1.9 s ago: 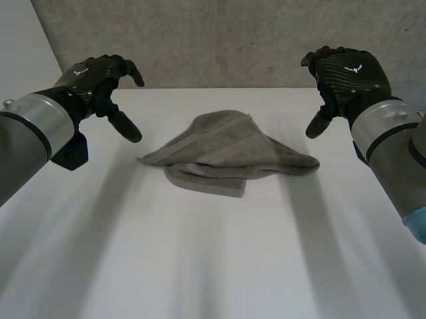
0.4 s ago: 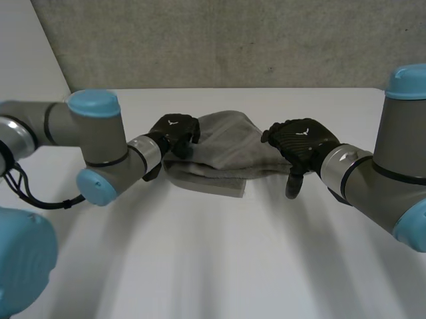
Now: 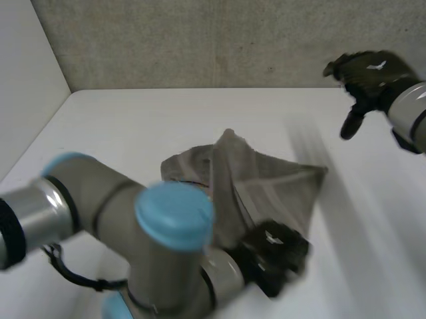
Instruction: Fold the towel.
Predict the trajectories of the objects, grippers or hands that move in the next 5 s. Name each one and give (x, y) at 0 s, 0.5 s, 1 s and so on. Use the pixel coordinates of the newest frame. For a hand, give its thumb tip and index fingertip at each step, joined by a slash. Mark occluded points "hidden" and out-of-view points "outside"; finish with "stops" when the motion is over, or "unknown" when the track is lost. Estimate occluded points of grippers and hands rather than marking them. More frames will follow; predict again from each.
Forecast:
gray towel: (248, 194) (296, 233) (296, 233) (293, 214) (290, 195) (289, 186) (275, 186) (220, 187) (214, 194) stops
left black-gloved robot hand: (274, 292)/(302, 271) (302, 257)/(337, 193) (210, 195)/(226, 153) (204, 191)/(220, 152) (197, 187)/(214, 151) (193, 182)/(210, 151) (177, 172)/(187, 155) (122, 182)/(133, 165) (128, 217)/(144, 188) (147, 175)/(157, 149) (151, 184)/(160, 165)
right black-gloved robot hand: (345, 136)/(325, 74) (365, 128)/(347, 62) (335, 186)/(307, 127) (337, 184)/(315, 132) (338, 181)/(322, 137) (335, 196)/(321, 159) (322, 205)/(304, 177) (287, 193)/(264, 159) (285, 219)/(256, 179) (283, 227)/(256, 185) (288, 222)/(264, 181)

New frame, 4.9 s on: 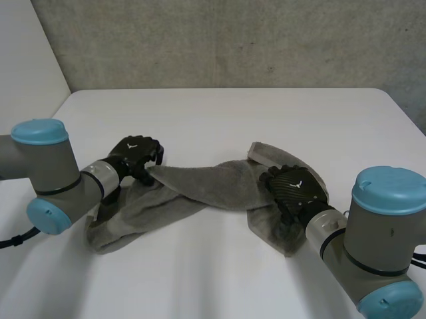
gray towel: (214, 194) (214, 194) (214, 193) (214, 193) (214, 193) (214, 193) (214, 193) (214, 193) (214, 192) (207, 155) (194, 98)
left black-gloved robot hand: (150, 183)/(159, 163) (154, 189)/(163, 171) (146, 176)/(154, 160) (147, 177)/(155, 160) (148, 177)/(156, 161) (148, 177)/(156, 161) (148, 177)/(156, 161) (148, 177)/(156, 161) (148, 177)/(156, 160) (118, 119)/(131, 100) (77, 44)/(98, 21)
right black-gloved robot hand: (286, 222)/(262, 179) (294, 223)/(270, 187) (292, 269)/(272, 230) (293, 261)/(270, 223) (293, 253)/(269, 215) (297, 253)/(273, 215) (303, 256)/(278, 217) (303, 253)/(278, 215) (302, 241)/(279, 207) (333, 153)/(315, 126) (374, 44)/(361, 25)

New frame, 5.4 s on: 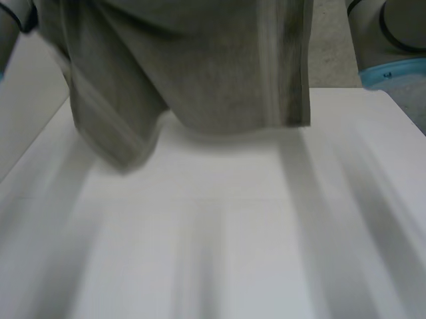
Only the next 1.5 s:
gray towel: (181, 65) (181, 146) (187, 150) (193, 154)
left black-gloved robot hand: outside (108, 158)/(120, 144) (107, 184)/(120, 158) (107, 210)/(121, 172)
right black-gloved robot hand: outside (293, 146)/(275, 130) (318, 164)/(303, 147) (344, 181)/(331, 163)

